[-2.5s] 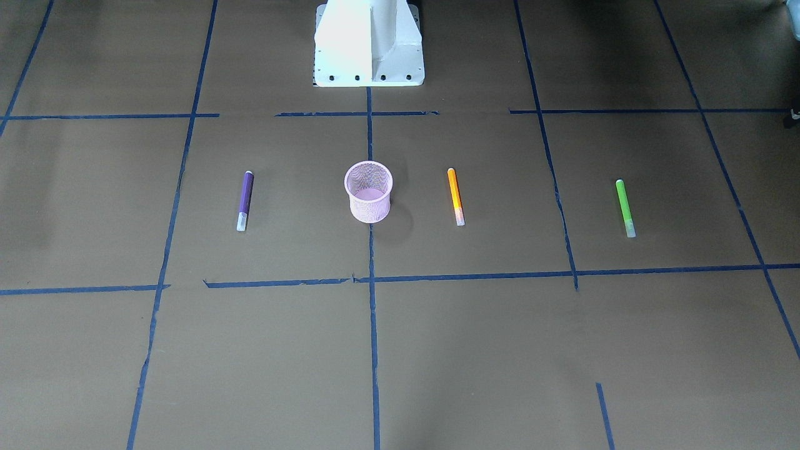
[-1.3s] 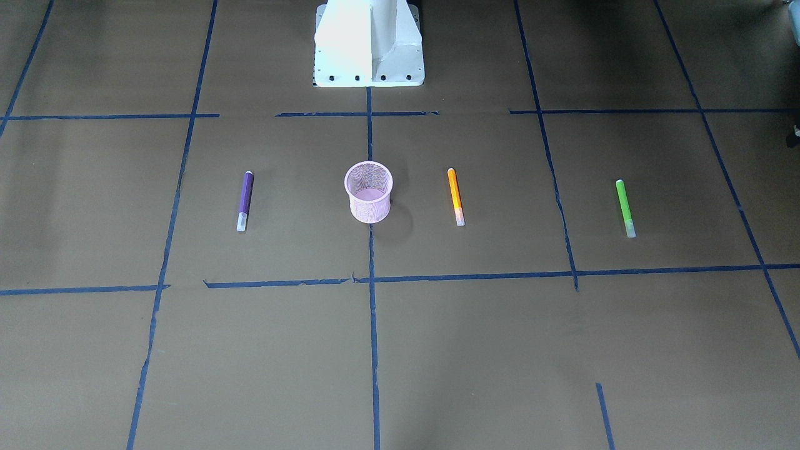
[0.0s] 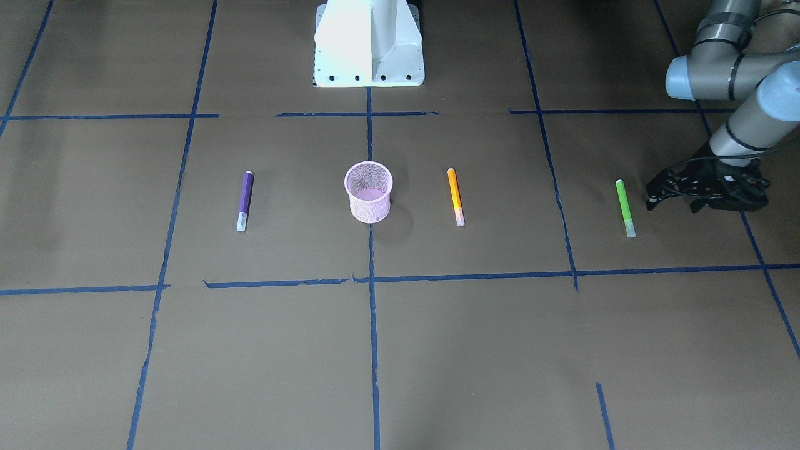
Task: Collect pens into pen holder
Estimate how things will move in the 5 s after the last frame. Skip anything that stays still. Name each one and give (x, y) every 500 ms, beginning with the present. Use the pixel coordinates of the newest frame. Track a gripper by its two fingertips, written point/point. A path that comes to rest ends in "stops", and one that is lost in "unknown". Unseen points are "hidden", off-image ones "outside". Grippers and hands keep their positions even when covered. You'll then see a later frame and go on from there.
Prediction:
green highlighter pen: (625, 209) (625, 209) (622, 211) (613, 220) (603, 228) (544, 230) (481, 221) (432, 208) (382, 195) (365, 190) (366, 191)
robot's left gripper: (677, 214)/(636, 211) (651, 217)/(613, 214) (636, 220)/(615, 219) (628, 223)/(620, 222) (614, 242)/(605, 240) (540, 249)/(531, 247) (427, 220)/(418, 216) (368, 202)/(359, 198) (365, 208)/(356, 205) (370, 202)/(338, 189) (383, 195)/(338, 176)

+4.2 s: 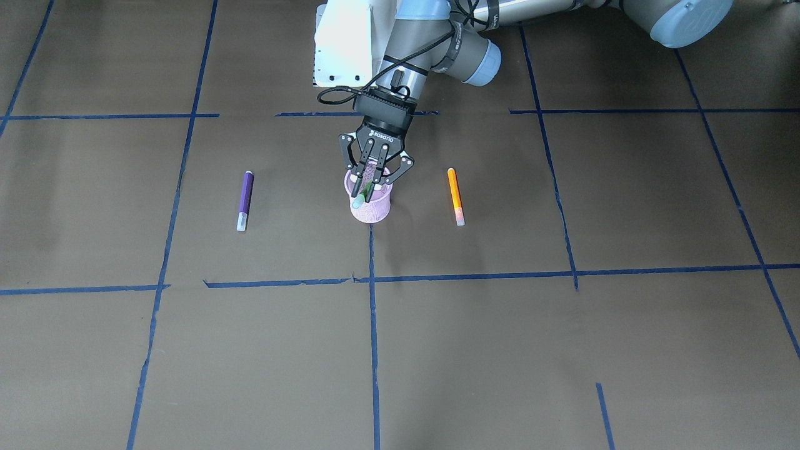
robot's left gripper: (362, 205)/(353, 202) (372, 197)/(332, 180) (402, 198)/(356, 181) (480, 188)/(432, 179) (511, 182)/(462, 171) (511, 181)/(462, 169) (511, 181)/(461, 169) (510, 180)/(461, 168) (511, 181)/(461, 169) (516, 180)/(466, 169) (524, 180)/(476, 170)

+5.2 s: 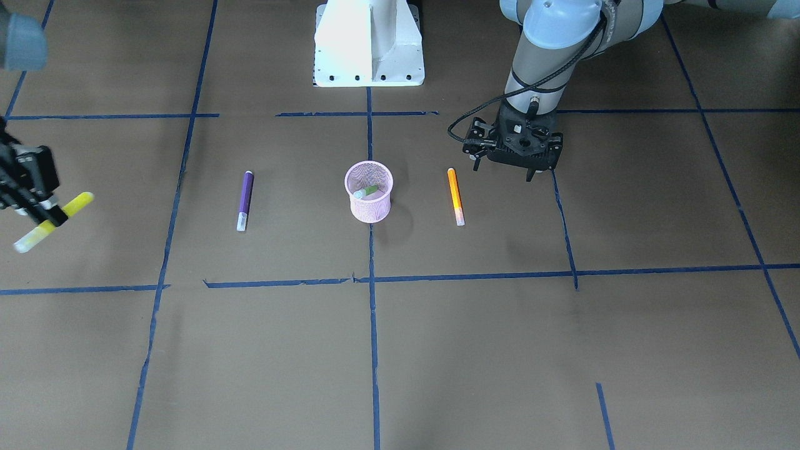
yellow highlighter pen: (54, 221) (183, 202) (270, 187) (335, 174) (348, 174) (359, 185) (365, 192) (368, 192) stops
robot's left gripper: (525, 181)/(476, 171) (524, 182)/(476, 173) (524, 185)/(476, 176) (523, 185)/(475, 176) (523, 185)/(474, 176) (522, 185)/(474, 176) (522, 185)/(473, 177) (505, 191)/(458, 188) (485, 205)/(446, 204) (474, 214)/(447, 215) (468, 213)/(449, 214)
robot's right gripper: (50, 227)/(41, 230) (191, 203)/(181, 206) (297, 179)/(288, 182) (341, 177)/(331, 179) (356, 175)/(347, 176) (367, 176)/(346, 180) (379, 169)/(331, 177) (318, 184)/(266, 188) (260, 191)/(205, 198) (253, 193)/(198, 200) (252, 193)/(197, 200)

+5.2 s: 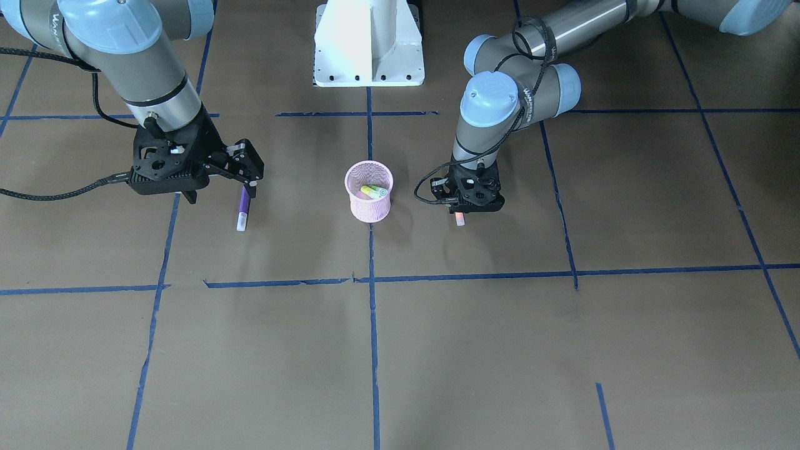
orange highlighter pen: (455, 196) (426, 190) (397, 184) (368, 178) (365, 181) (362, 185) stops
robot's left gripper: (465, 213)/(450, 213) (456, 215)/(448, 215) (422, 213)/(413, 211) (371, 197)/(361, 193) (353, 194)/(344, 190) (357, 199)/(348, 195) (367, 194)/(332, 179) (386, 193)/(342, 172) (474, 205)/(427, 189) (537, 199)/(490, 189) (545, 194)/(497, 184)
robot's right gripper: (252, 194)/(197, 200) (250, 194)/(196, 200) (248, 194)/(194, 200) (245, 195)/(191, 201) (242, 196)/(187, 201) (240, 196)/(186, 201) (240, 196)/(185, 201) (231, 200)/(179, 206) (242, 195)/(193, 202) (263, 200)/(221, 202) (252, 212)/(226, 212)

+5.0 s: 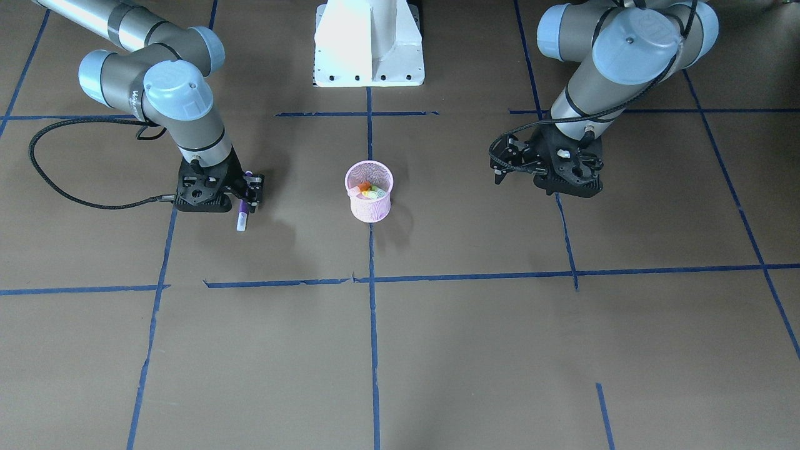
purple highlighter pen: (245, 201) (245, 201) (245, 201) (253, 198) (276, 189) (300, 179) (323, 173) (343, 174) (355, 180) (361, 187) (365, 193)
robot's right gripper: (252, 213)/(226, 212) (253, 212)/(229, 212) (255, 209)/(236, 209) (253, 207)/(241, 207) (259, 204)/(250, 204) (278, 198)/(268, 200) (336, 172)/(325, 175) (354, 174)/(344, 176) (363, 179)/(354, 180) (374, 174)/(351, 177) (387, 171)/(339, 176)

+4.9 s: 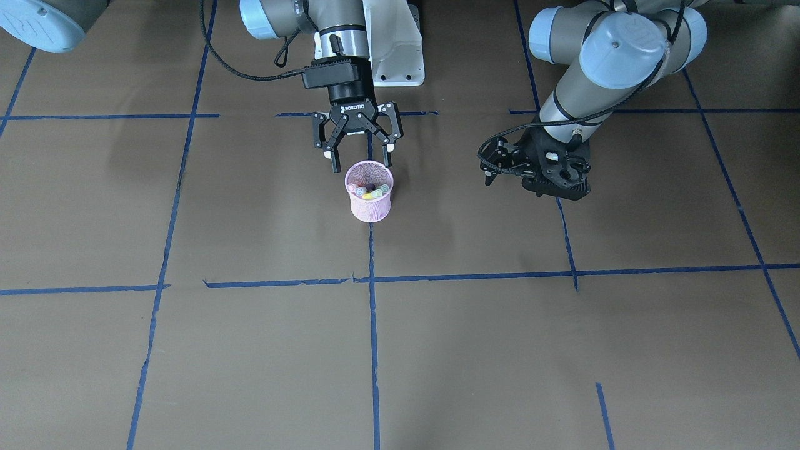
robot's left gripper: (535, 195)/(488, 185) (533, 195)/(486, 184) (535, 194)/(487, 184) (603, 200)/(552, 195) (733, 206)/(677, 196) outside/(793, 176) outside outside stops
robot's right gripper: (386, 169)/(343, 174) (368, 183)/(319, 185) (307, 188)/(255, 188) (234, 196)/(177, 201) (85, 202)/(22, 215) outside outside outside stops

